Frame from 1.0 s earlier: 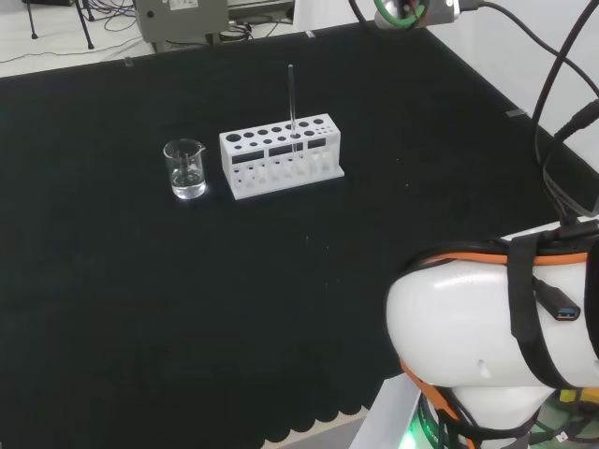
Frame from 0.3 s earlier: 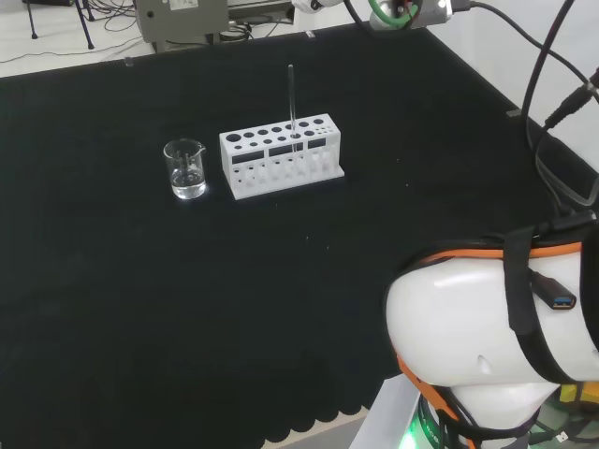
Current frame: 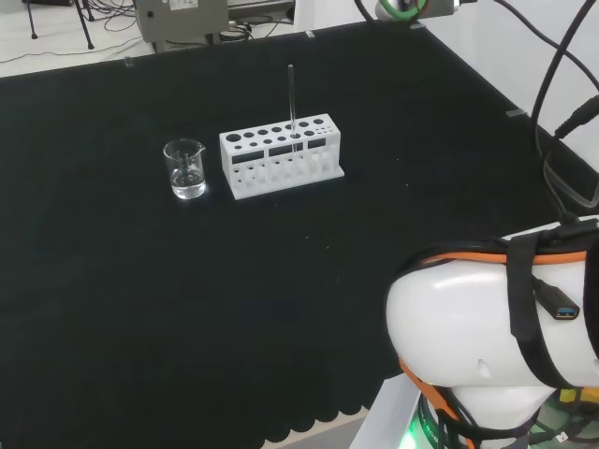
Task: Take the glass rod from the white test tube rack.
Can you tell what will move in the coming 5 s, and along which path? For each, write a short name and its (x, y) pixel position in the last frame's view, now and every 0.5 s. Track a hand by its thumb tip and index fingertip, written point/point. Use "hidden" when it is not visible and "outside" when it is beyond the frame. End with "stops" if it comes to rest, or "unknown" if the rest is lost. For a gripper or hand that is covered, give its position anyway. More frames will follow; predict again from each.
white robot hand: outside outside outside outside outside outside (294, 17)/(282, 24) (289, 35)/(278, 43) (286, 50)/(276, 57) (285, 61)/(275, 69) (286, 71)/(275, 79)

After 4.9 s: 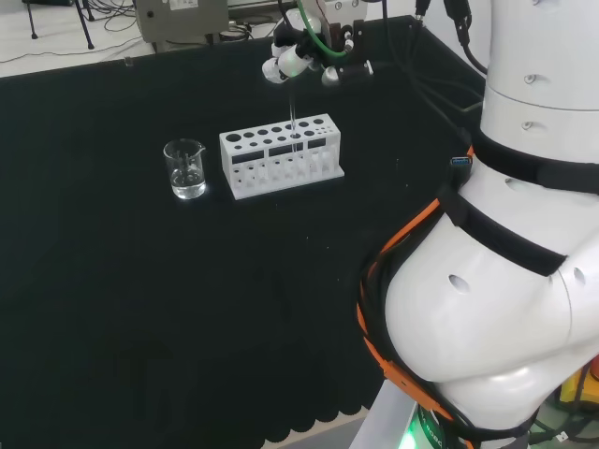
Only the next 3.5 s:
clear glass rod: (293, 118) (293, 118) (293, 118) (293, 118) (292, 115) (295, 96) (298, 76) (300, 61)
white robot hand: (285, 69)/(274, 78) (290, 79)/(280, 86) (292, 83)/(283, 90) (291, 88)/(284, 94) (289, 77)/(281, 83) (293, 57)/(285, 63) (296, 37)/(289, 42) (299, 21)/(292, 25)

